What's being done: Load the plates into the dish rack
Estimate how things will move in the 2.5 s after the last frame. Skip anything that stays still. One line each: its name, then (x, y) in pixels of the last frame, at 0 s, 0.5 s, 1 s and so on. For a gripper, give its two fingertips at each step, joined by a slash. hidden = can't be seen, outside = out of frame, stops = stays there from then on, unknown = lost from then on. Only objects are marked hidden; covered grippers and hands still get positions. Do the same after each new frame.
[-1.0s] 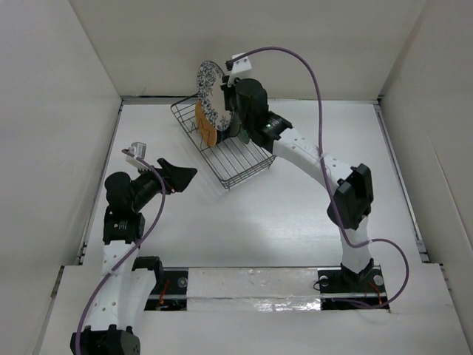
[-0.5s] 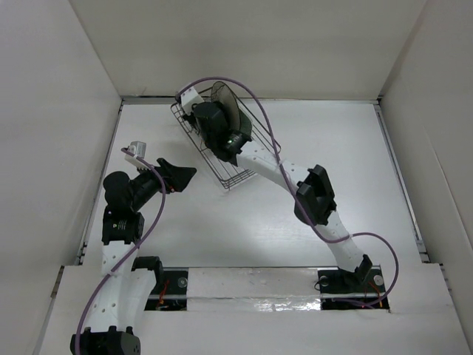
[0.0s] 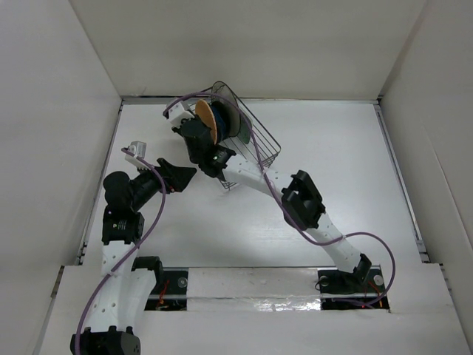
robot's left gripper: (177, 167)/(195, 168) (177, 167)/(195, 168) (177, 167)/(195, 168) (178, 167)/(193, 168) (178, 166)/(186, 166) (166, 165)/(185, 164)
robot's right gripper: (195, 115)/(197, 113) (200, 106)/(202, 105) (207, 103)/(209, 102) (207, 111)/(208, 110) (200, 117)/(213, 112) (247, 115)/(265, 111)

